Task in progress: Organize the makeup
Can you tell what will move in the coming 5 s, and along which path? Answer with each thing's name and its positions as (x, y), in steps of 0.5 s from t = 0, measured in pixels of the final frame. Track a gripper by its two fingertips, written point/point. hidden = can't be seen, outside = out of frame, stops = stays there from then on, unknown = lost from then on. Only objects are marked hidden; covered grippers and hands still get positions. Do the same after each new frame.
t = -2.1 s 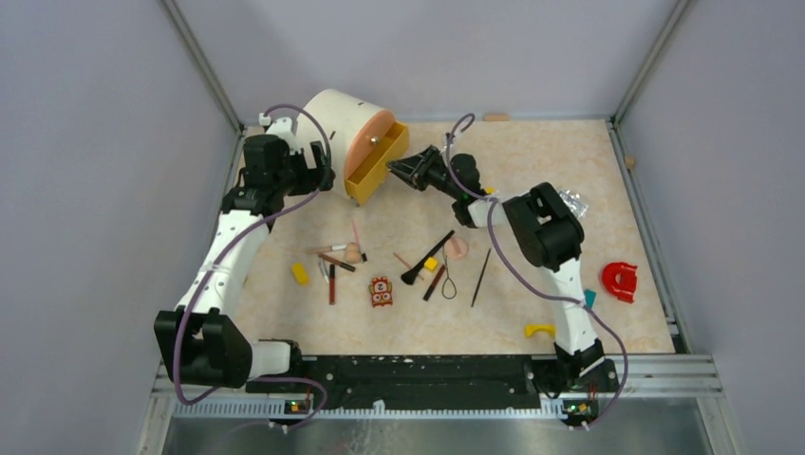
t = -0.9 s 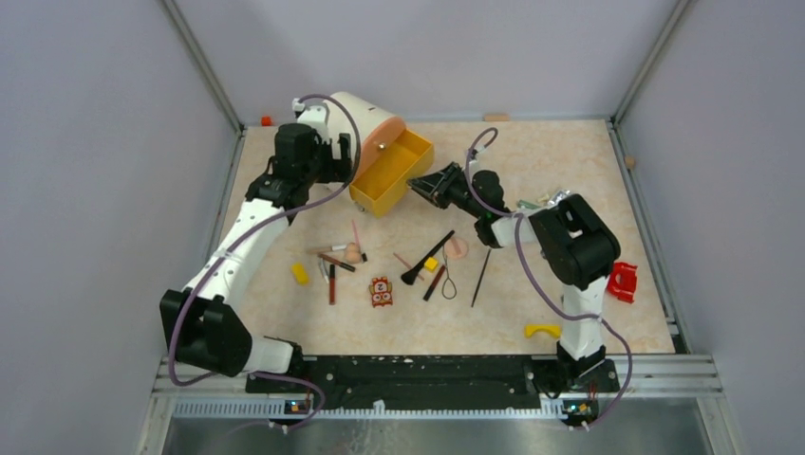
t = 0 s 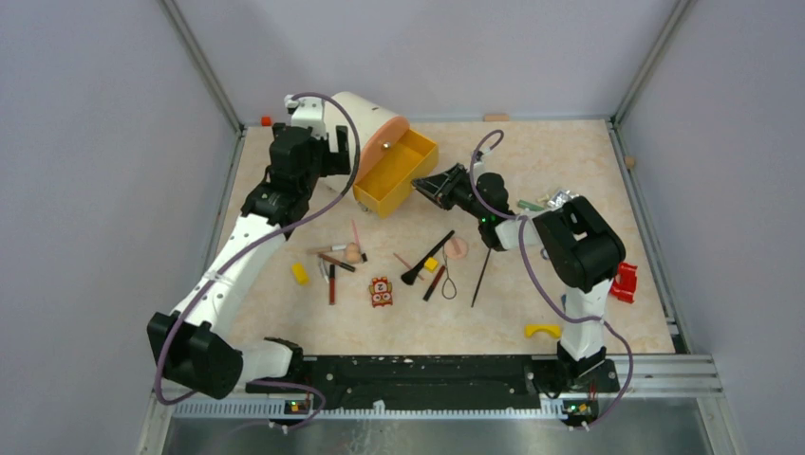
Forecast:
robot's left gripper: (306, 147)/(346, 149) (336, 147)/(373, 158) (335, 147)/(370, 156) (331, 147)/(366, 155) (330, 147)/(367, 155) (324, 144)/(363, 150) (310, 189)/(349, 194) (311, 206)/(349, 211) (305, 208)/(343, 212) (308, 209)/(347, 211) (313, 188)/(352, 190)
robot's right gripper: (414, 182)/(415, 184) (413, 182)/(415, 184) (417, 186)/(418, 188) (421, 191)/(423, 193) (422, 191)/(426, 197) (442, 187)/(449, 193) (479, 220)/(492, 226) (498, 232)/(517, 238) stops

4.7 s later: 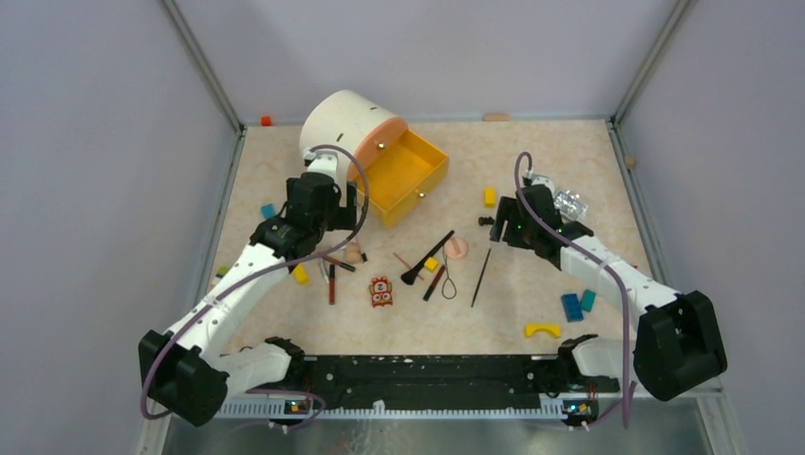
robot's left gripper: (312, 208)/(350, 210) (315, 184)/(354, 188) (315, 187)/(353, 194) (315, 187)/(353, 194) (317, 190)/(355, 197) (317, 190)/(355, 197) (327, 191)/(364, 200) (403, 237)/(427, 250) (406, 258)/(424, 270) (410, 261)/(423, 270) (422, 262)/(425, 264)
robot's right gripper: (494, 231)/(518, 236) (494, 233)/(518, 236) (499, 237)/(519, 240) (498, 236)/(517, 240) (461, 255)/(476, 255) (453, 263)/(465, 262) (456, 255)/(469, 254) (483, 246)/(496, 248) (481, 248)/(494, 250) (486, 245)/(499, 247) (489, 247)/(503, 249)

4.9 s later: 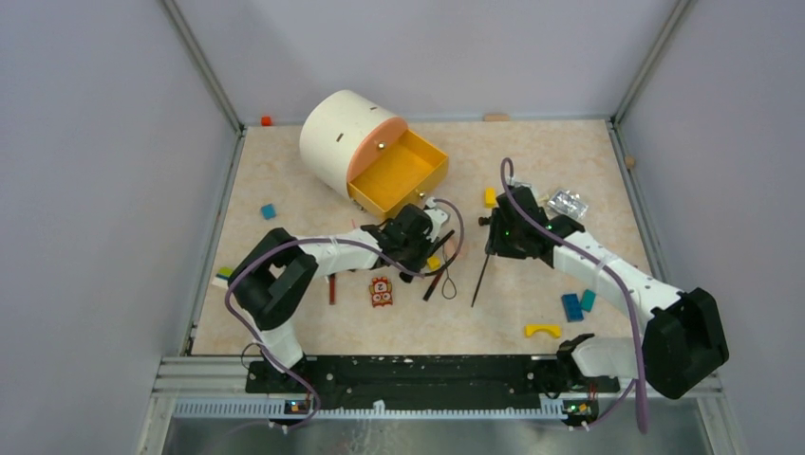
large black makeup brush: (426, 256) (430, 256) (431, 256) (430, 256) (430, 256) (430, 255) (429, 253) (436, 217) (417, 162) (395, 156) (395, 165)
robot's left gripper: (420, 261)/(425, 265) (429, 256)/(429, 256) (435, 220)/(436, 220) (423, 245)/(438, 255) (429, 243)/(442, 252) (427, 246)/(438, 254) (435, 249)/(435, 249) (447, 214)/(447, 214) (399, 139)/(399, 139) (400, 151)/(400, 151) (399, 162)/(399, 162)
robot's right gripper: (489, 247)/(502, 249) (497, 240)/(511, 242) (505, 235)/(520, 238) stops

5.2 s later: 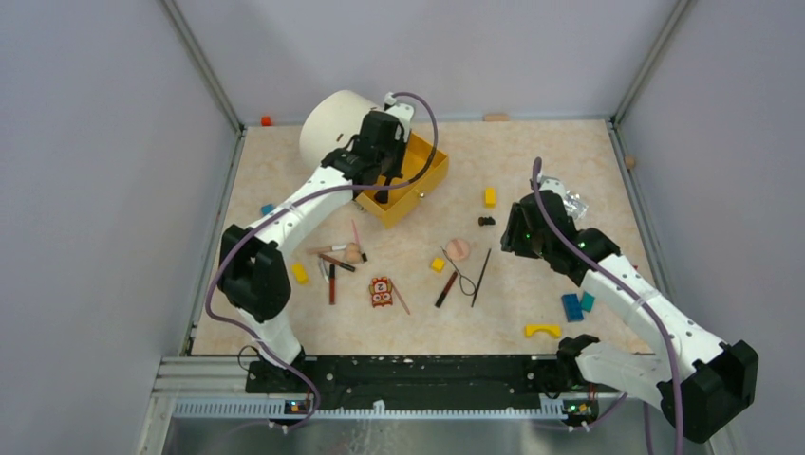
large black makeup brush: (395, 166) (399, 181) (399, 182) (399, 182) (399, 182) (402, 180) (406, 177) (409, 174) stops
beige makeup sponge: (352, 253) (352, 253) (352, 253) (352, 253) (352, 253) (352, 253) (351, 253) (349, 253) (347, 254) (352, 259) (376, 261)
thin pink brush with black tip: (358, 241) (358, 241) (358, 241) (358, 241) (358, 241) (358, 241) (357, 242) (355, 242) (355, 246) (354, 241) (392, 167)
robot's left gripper: (396, 162)/(398, 163) (390, 165)/(406, 170) (340, 196)/(365, 196) (312, 246)/(328, 239) (329, 245)/(344, 239) (343, 227)/(357, 223) (348, 228)/(360, 225) (352, 230)/(355, 229) (353, 231)/(353, 231) (357, 216)/(357, 216) (395, 173)/(395, 173)
robot's right gripper: (505, 238)/(520, 241) (502, 241)/(518, 243) (495, 242)/(510, 244) (492, 242)/(507, 244) (488, 244)/(504, 245) stops

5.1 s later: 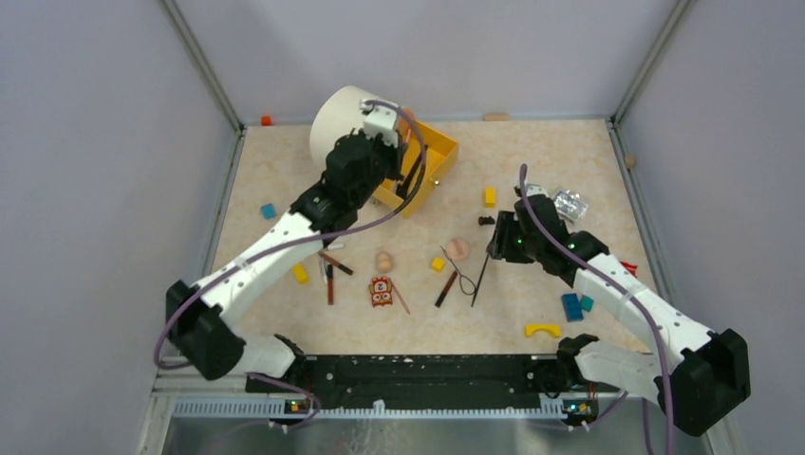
beige makeup sponge: (384, 261) (401, 256) (405, 255) (405, 255) (405, 256) (404, 258) (407, 254) (409, 253) (397, 236) hidden hidden
robot's left gripper: (407, 145)/(407, 145) (428, 137)/(428, 137) (410, 139)/(427, 146) (366, 208)/(389, 210) (377, 258)/(400, 254) (385, 263)/(408, 256) (392, 258)/(414, 250) (404, 251)/(415, 247) (391, 243)/(401, 241) (396, 163)/(413, 164) (387, 152)/(419, 157)

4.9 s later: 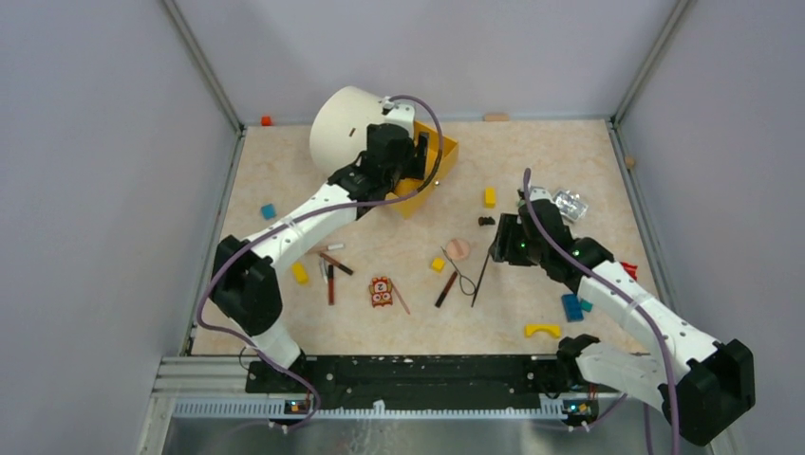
round pink powder puff: (458, 249) (458, 249) hidden hidden hidden hidden hidden (459, 246) (460, 242) (466, 227) (451, 174)
robot's left gripper: (388, 153)/(420, 158) (358, 157)/(395, 161) (311, 181)/(348, 181) (310, 186)/(346, 188) (312, 188)/(348, 189) (312, 188)/(347, 189) (310, 187)/(346, 189) (310, 187)/(345, 188) stops
robot's right gripper: (492, 248)/(509, 250) (473, 263)/(490, 263) (458, 276)/(473, 276) (459, 272)/(474, 269) (451, 267)/(463, 265) (452, 261)/(455, 260) (454, 248)/(454, 248) (455, 242)/(465, 240) (460, 245)/(460, 245) (467, 224)/(468, 224) (455, 171)/(455, 171)

